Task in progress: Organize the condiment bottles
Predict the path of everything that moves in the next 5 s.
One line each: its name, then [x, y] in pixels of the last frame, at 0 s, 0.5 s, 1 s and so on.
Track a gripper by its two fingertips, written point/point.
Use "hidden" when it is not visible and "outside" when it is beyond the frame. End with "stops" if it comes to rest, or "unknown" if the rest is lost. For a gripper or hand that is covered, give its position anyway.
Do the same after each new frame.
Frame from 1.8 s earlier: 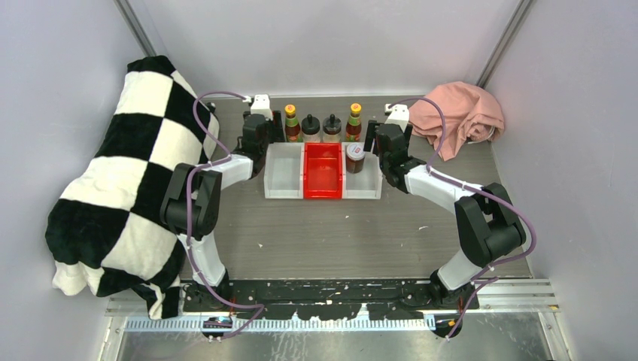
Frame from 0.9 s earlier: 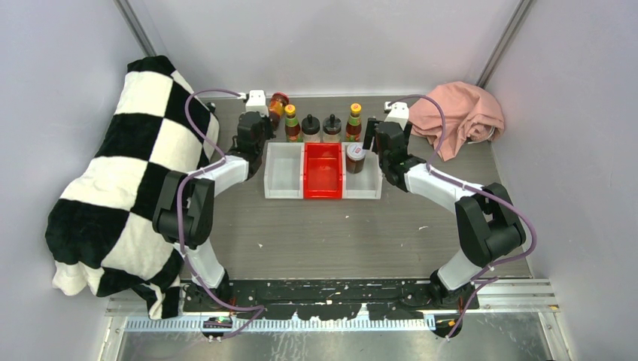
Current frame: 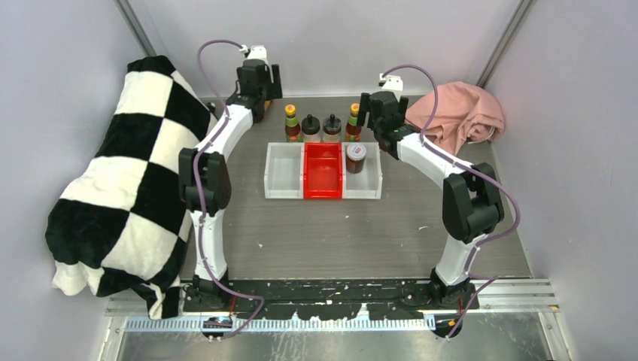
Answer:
red-lidded sauce jar: [262, 106] hidden hidden hidden hidden [247, 100] [254, 104] [257, 109] [261, 113] [265, 124] [267, 132]
robot's left gripper: [255, 90]/[276, 88] [253, 105]/[277, 102] [247, 105]/[270, 101] [234, 101]/[256, 95] [225, 98]/[245, 90] [226, 97]/[246, 88] [235, 99]/[254, 92] [241, 101]/[257, 95] [246, 107]/[262, 101] [251, 119]/[268, 114] [248, 124]/[269, 118]

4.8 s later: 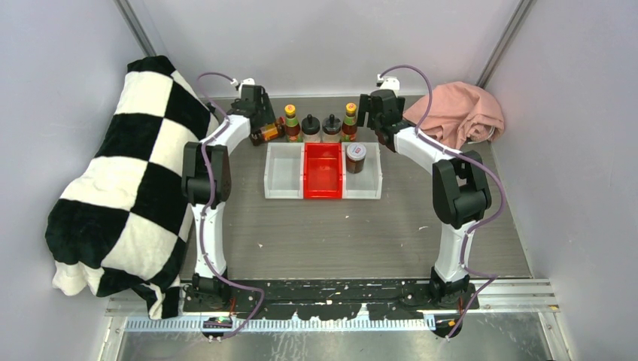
robot's left gripper: [250, 125]/[269, 119] [245, 116]/[267, 111] [242, 97]/[265, 94] [242, 89]/[263, 92] [251, 107]/[270, 114] [259, 120]/[277, 129] [258, 124]/[276, 133] [261, 127]/[277, 135] [265, 128]/[277, 133] stops

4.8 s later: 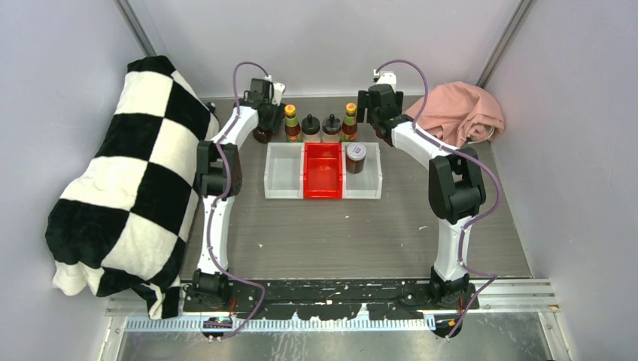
red-lidded sauce jar: [265, 127] [264, 127] [263, 129] [260, 126] hidden hidden hidden hidden hidden hidden [265, 106]
robot's left gripper: [264, 124]/[278, 129] [262, 124]/[276, 128] [258, 127]/[272, 131] [255, 123]/[269, 126] [252, 115]/[268, 117] [253, 112]/[269, 113] [250, 113]/[267, 112] [251, 127]/[267, 124] [250, 119]/[266, 115] [250, 120]/[266, 116] [251, 105]/[269, 101]
robot's right gripper: [364, 113]/[388, 113] [363, 112]/[388, 112] [363, 110]/[387, 111] [364, 105]/[389, 106] [363, 104]/[388, 105] [362, 99]/[388, 100] [356, 99]/[382, 99] [355, 101]/[382, 101] stops

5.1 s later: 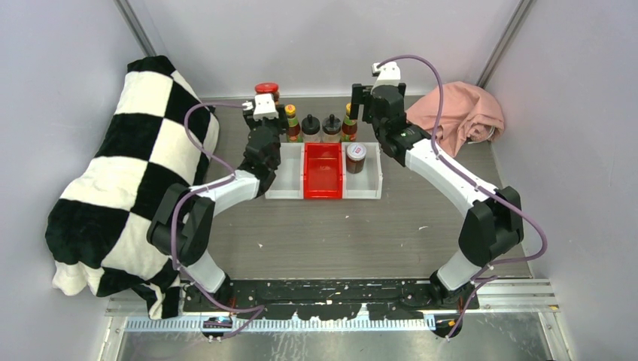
red-lidded sauce jar: [268, 105] [308, 120] [318, 128] [339, 143] [357, 152] [366, 156] [367, 158] [369, 159] stops
robot's left gripper: [260, 107]/[279, 105] [294, 122]/[314, 124] [307, 130]/[327, 133] [330, 144]/[349, 149] [347, 152]/[365, 159] [357, 155]/[373, 163] [360, 154]/[374, 162] [364, 156]/[378, 164] stops
robot's right gripper: [356, 102]/[385, 102] [369, 108]/[397, 109] [388, 99]/[416, 105] [398, 96]/[425, 104] [403, 94]/[431, 102] [406, 91]/[434, 100] [408, 88]/[436, 97] [408, 84]/[437, 92] [407, 83]/[435, 91] [402, 92]/[427, 101] [401, 129]/[404, 130]

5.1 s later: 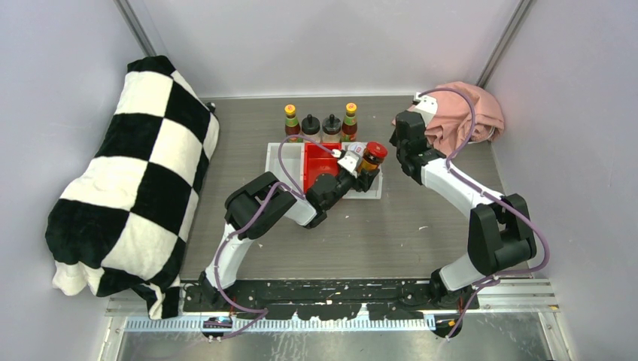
robot's right gripper: [401, 130]/[404, 131] [399, 138]/[400, 139] [388, 140]/[394, 143] [369, 134]/[392, 142] [364, 142]/[388, 149] [366, 144]/[391, 150] [364, 145]/[389, 152] [365, 147]/[386, 153] stops

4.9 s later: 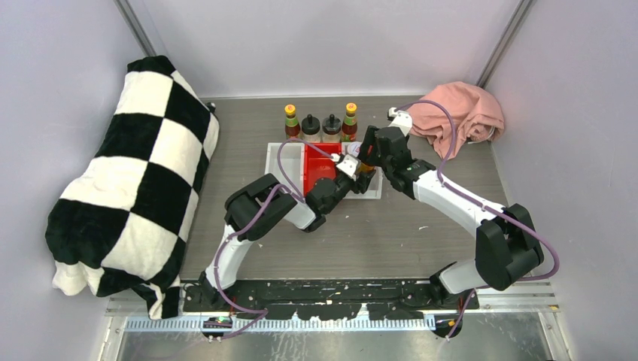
red-lidded sauce jar: [367, 164] [367, 164] [367, 164] [366, 165] [365, 166] [360, 167] [352, 170] stops
robot's left gripper: [360, 159]/[374, 169] [360, 161]/[374, 170] [358, 160]/[374, 170] [359, 154]/[375, 164] [349, 154]/[365, 164] [332, 153]/[349, 163] [316, 161]/[333, 170] [301, 164]/[320, 170] [300, 166]/[318, 172] [302, 164]/[321, 169] [305, 162]/[324, 167]
robot's right gripper: [363, 147]/[383, 151] [362, 147]/[382, 152] [361, 149]/[381, 152] [361, 151]/[382, 154] [360, 151]/[381, 153] [355, 153]/[375, 153] [341, 161]/[361, 156] [340, 158]/[361, 154] [341, 161]/[365, 158] [342, 159]/[367, 155] [358, 139]/[385, 139]

